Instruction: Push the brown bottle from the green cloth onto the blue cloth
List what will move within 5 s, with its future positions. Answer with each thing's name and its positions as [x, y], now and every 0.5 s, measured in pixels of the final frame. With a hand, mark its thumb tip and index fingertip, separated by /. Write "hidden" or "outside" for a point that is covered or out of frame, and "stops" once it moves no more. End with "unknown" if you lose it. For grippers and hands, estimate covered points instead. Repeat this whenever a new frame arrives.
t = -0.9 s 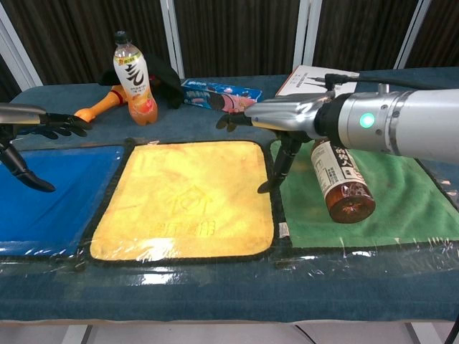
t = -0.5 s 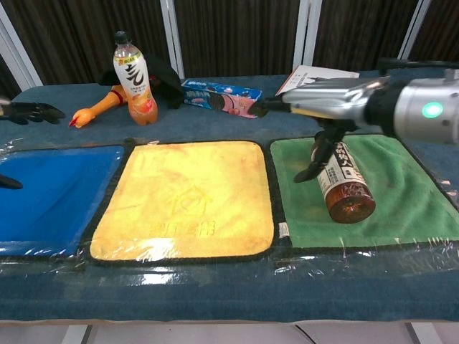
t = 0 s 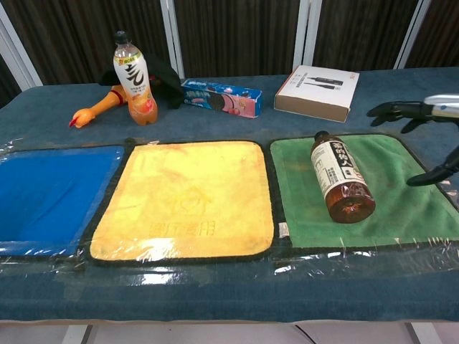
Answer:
brown tea bottle: [341, 178] [341, 178] [341, 178] [333, 179] [304, 180] [273, 181] [242, 182] [216, 183] [188, 184] [154, 186] [126, 187]
right robot hand: [407, 183]/[367, 115] [435, 175]/[397, 133] [406, 164]/[368, 141] [384, 164]/[350, 144] [354, 167]/[322, 147] [320, 170]/[292, 145] [273, 165]/[259, 138] [243, 176]/[235, 145] [209, 178]/[209, 148] [169, 185]/[177, 151] [133, 189]/[147, 152]

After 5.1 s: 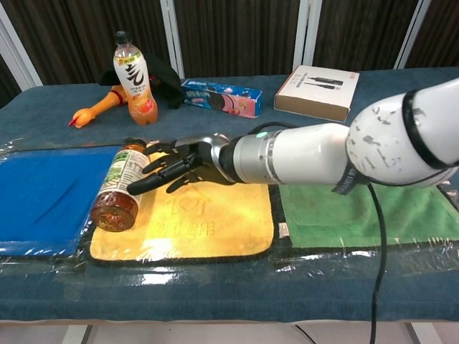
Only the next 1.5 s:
brown tea bottle: [123, 187] [86, 188] [68, 189] [60, 190]
right robot hand: [128, 190]/[143, 152] [87, 199]/[112, 155] [58, 205]/[88, 158] [65, 200]/[90, 150]

